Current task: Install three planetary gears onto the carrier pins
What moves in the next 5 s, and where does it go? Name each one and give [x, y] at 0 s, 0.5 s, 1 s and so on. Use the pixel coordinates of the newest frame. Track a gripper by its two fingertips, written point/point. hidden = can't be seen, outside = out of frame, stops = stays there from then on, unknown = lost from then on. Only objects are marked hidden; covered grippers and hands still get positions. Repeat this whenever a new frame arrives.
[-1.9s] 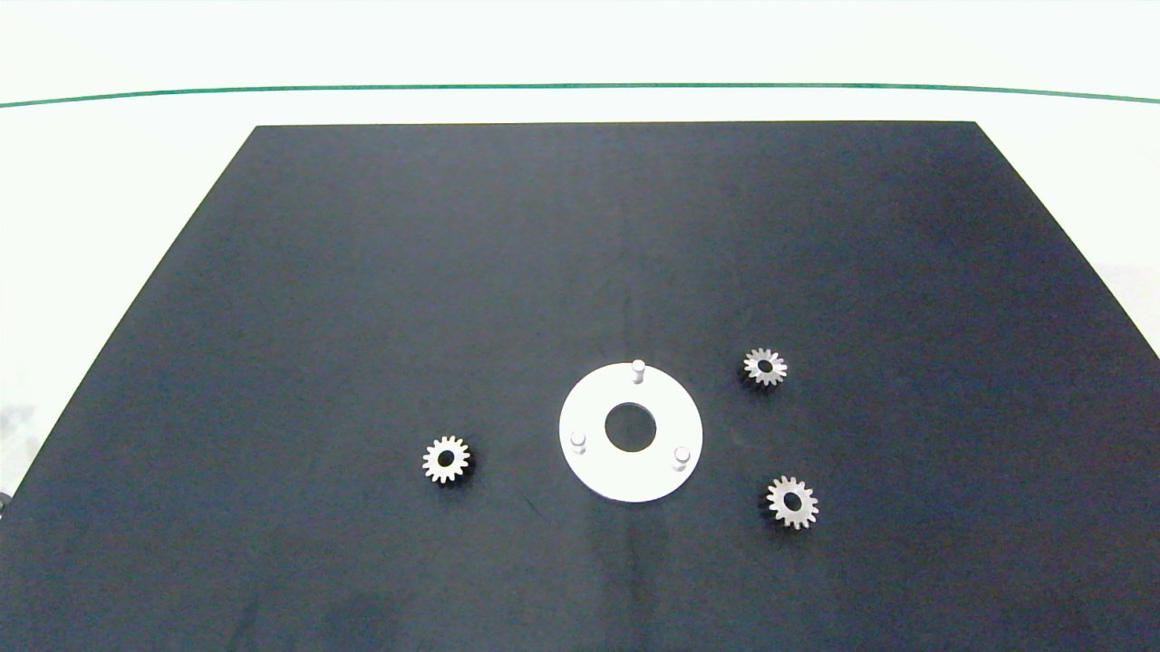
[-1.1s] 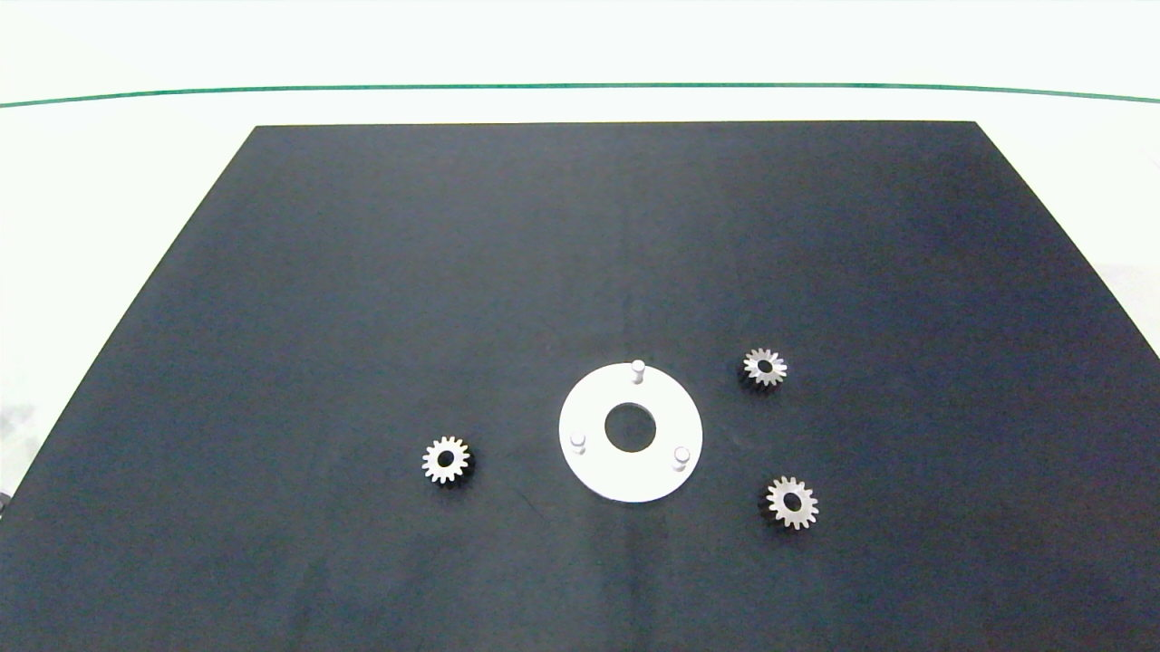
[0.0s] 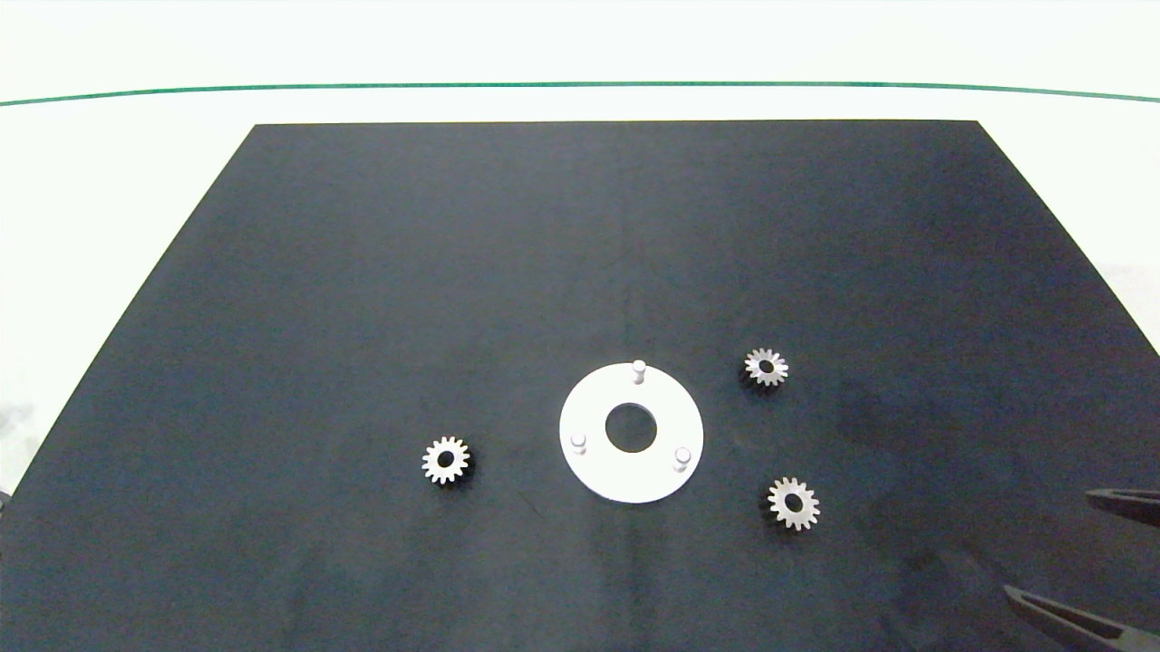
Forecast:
robot's right gripper: [1012, 584]/[1100, 492] [858, 559]/[935, 468] [793, 550]/[866, 468] [762, 539]/[835, 463] [762, 534]/[825, 470] [761, 523]/[813, 471] [764, 519]/[804, 479] [763, 504]/[793, 475] [769, 501]/[788, 483] [777, 502]/[786, 493] [794, 500]/[797, 497]

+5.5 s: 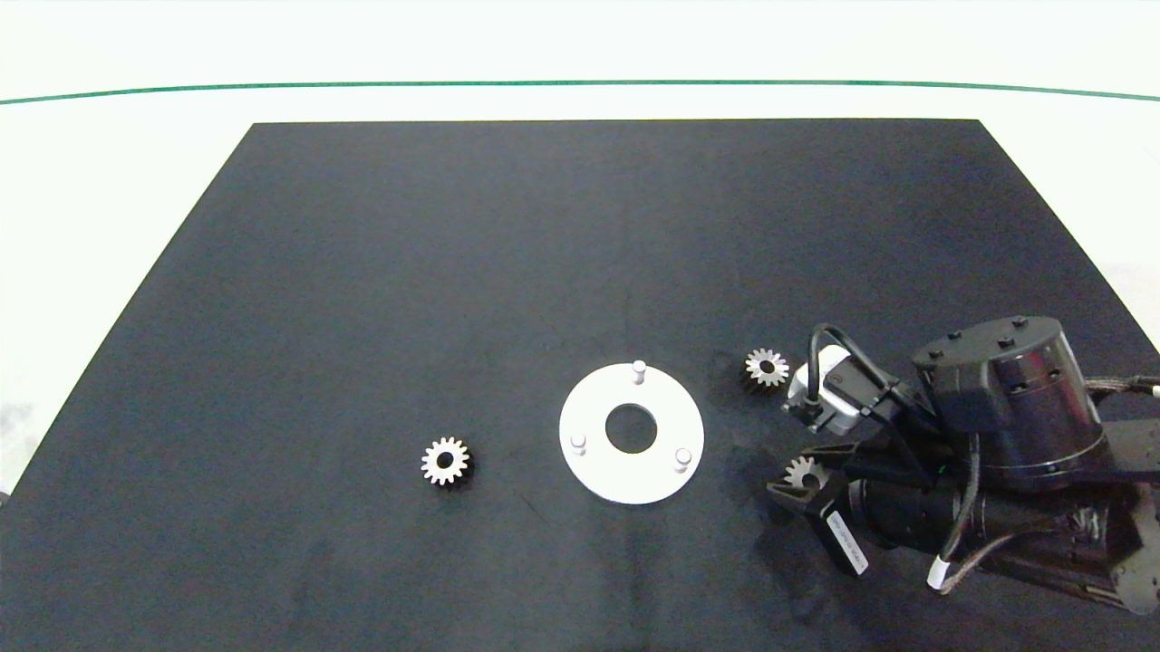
small silver gear: [807, 480] [777, 457] [738, 446] [700, 452] [692, 455] [691, 453] [686, 451] stops
robot's right gripper: [792, 468]/[794, 465] [774, 438]/[776, 436] [727, 438]/[729, 435] [688, 442]/[691, 439] [683, 444]/[686, 441] [682, 446]/[684, 443] [677, 441]/[679, 438] [678, 442]/[681, 439] [641, 482]/[713, 405] [639, 480]/[710, 404] [707, 396]/[795, 326]

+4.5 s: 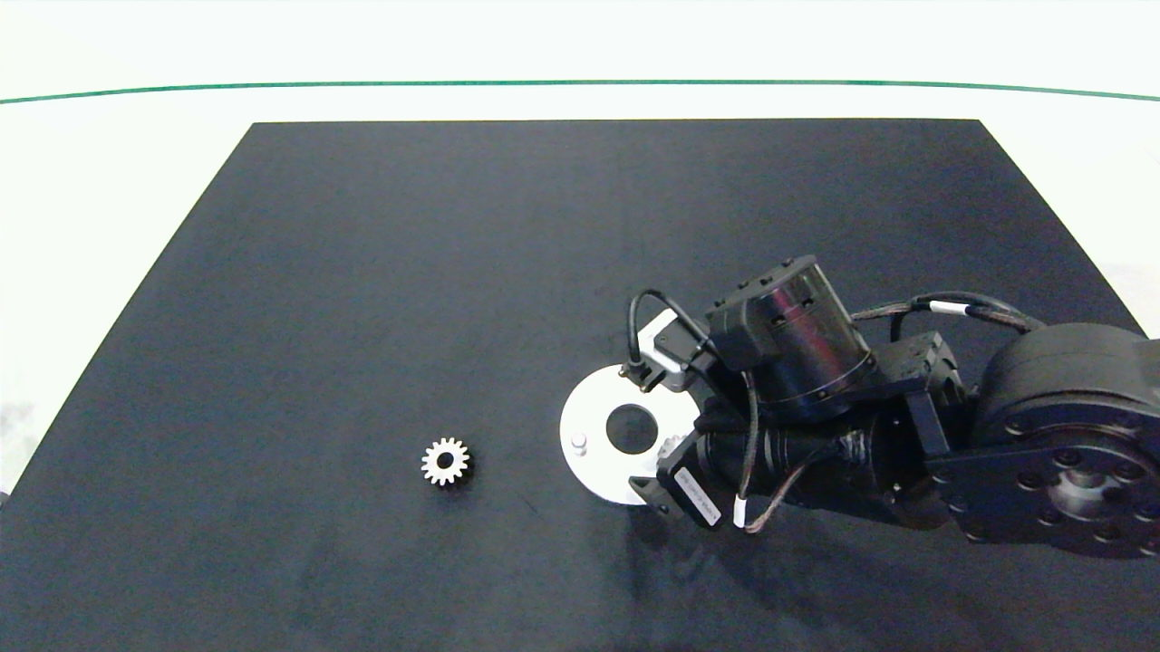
robot's right gripper: [639, 477]/[710, 402] [720, 387]/[809, 320] [828, 392]/[920, 341] [781, 392]/[864, 343] [747, 394]/[826, 351] [731, 387]/[807, 348] [730, 386]/[800, 350] [734, 378]/[792, 349] [739, 377]/[785, 354] [741, 372]/[776, 355] [742, 370]/[766, 358]

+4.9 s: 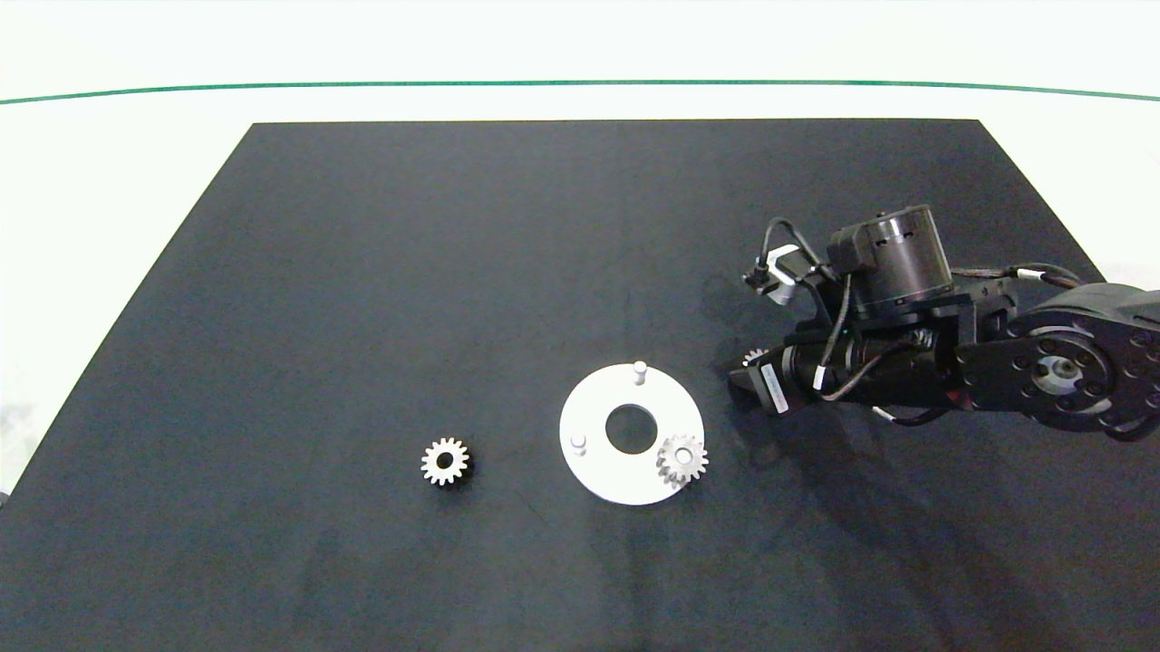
small silver gear: [761, 368] [761, 368] [762, 368] [745, 357] [716, 352] [690, 356] [663, 361] [649, 361] stops
robot's right gripper: [741, 370]/[767, 357] [746, 369]/[761, 362] [753, 363]/[763, 358] [739, 356]/[750, 349] [706, 353]/[717, 344] [668, 349]/[679, 341] [644, 359]/[655, 352] stops

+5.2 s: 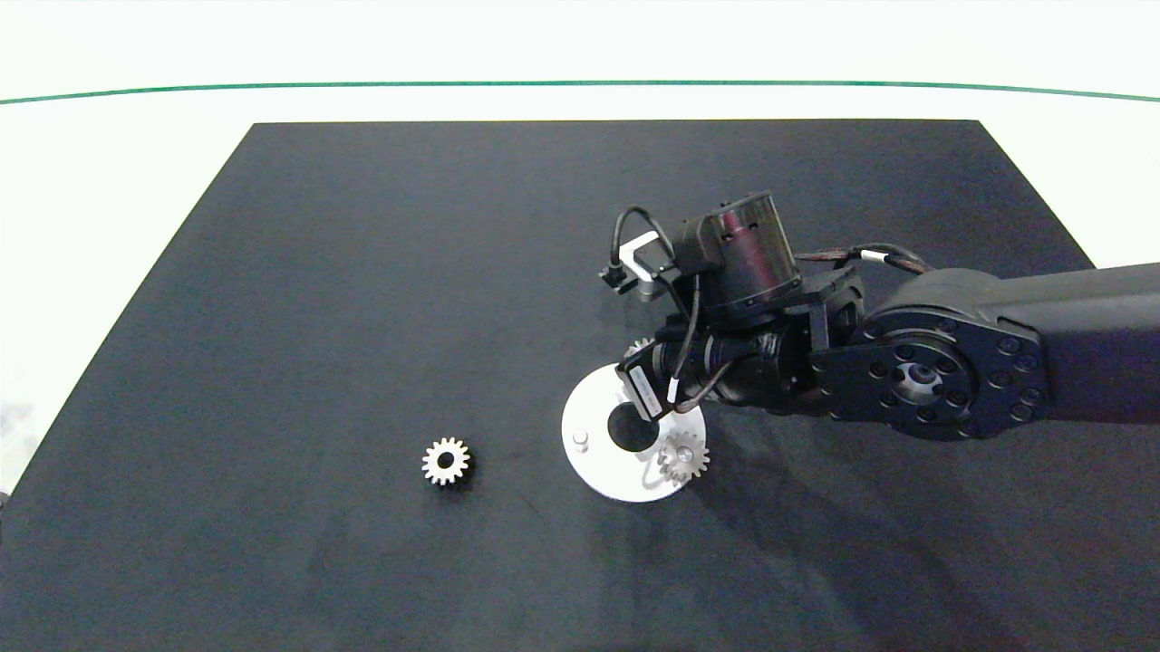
robot's left gripper: outside outside outside outside [213, 488]/[298, 606] [301, 491]/[371, 604] [363, 459]/[433, 555] [396, 444]/[463, 533] [411, 434]/[477, 517] [422, 436]/[486, 516] [425, 443]/[481, 513]
robot's right gripper: [604, 379]/[679, 330] [605, 379]/[680, 330] [611, 355]/[691, 307] [827, 286]/[942, 225] outside outside stops

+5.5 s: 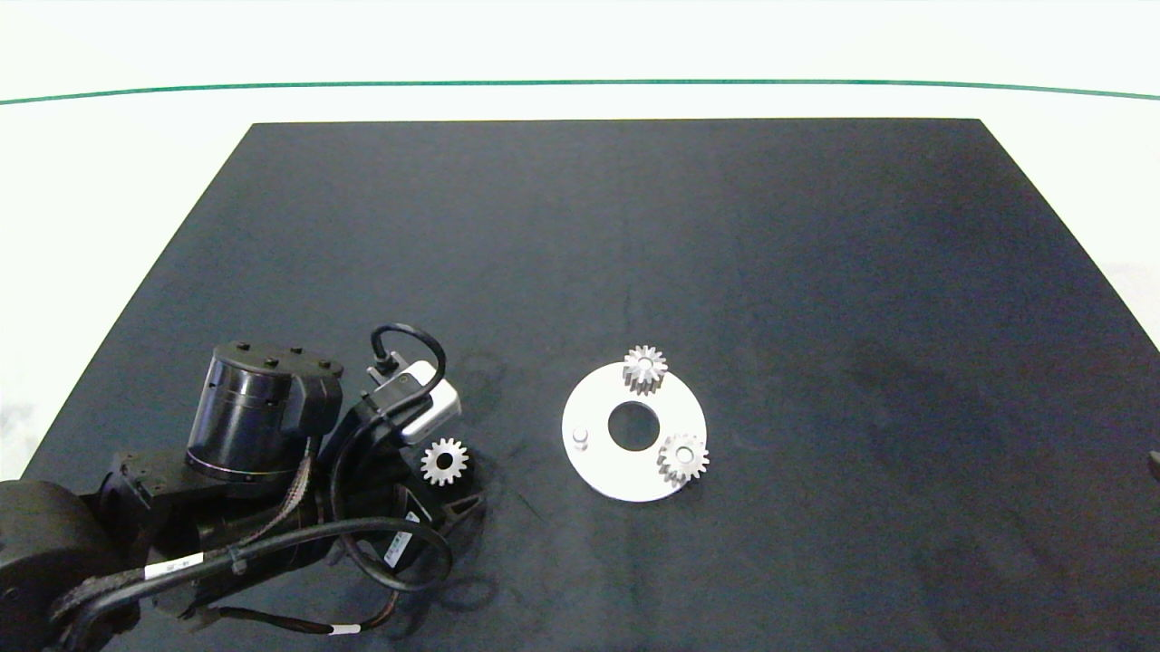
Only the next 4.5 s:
small silver gear: [446, 462] [446, 462] [446, 462] [447, 462] [449, 462] [448, 465] [451, 451] [492, 439] [550, 437] [592, 439]
robot's left gripper: [428, 447]/[475, 505] [431, 453]/[469, 499] [438, 457]/[466, 489] [445, 462]/[463, 483] [450, 469]/[458, 479] [454, 475]/[454, 475] [459, 459]/[459, 459] [499, 448]/[499, 448] [559, 443]/[559, 443] [607, 442]/[607, 442]

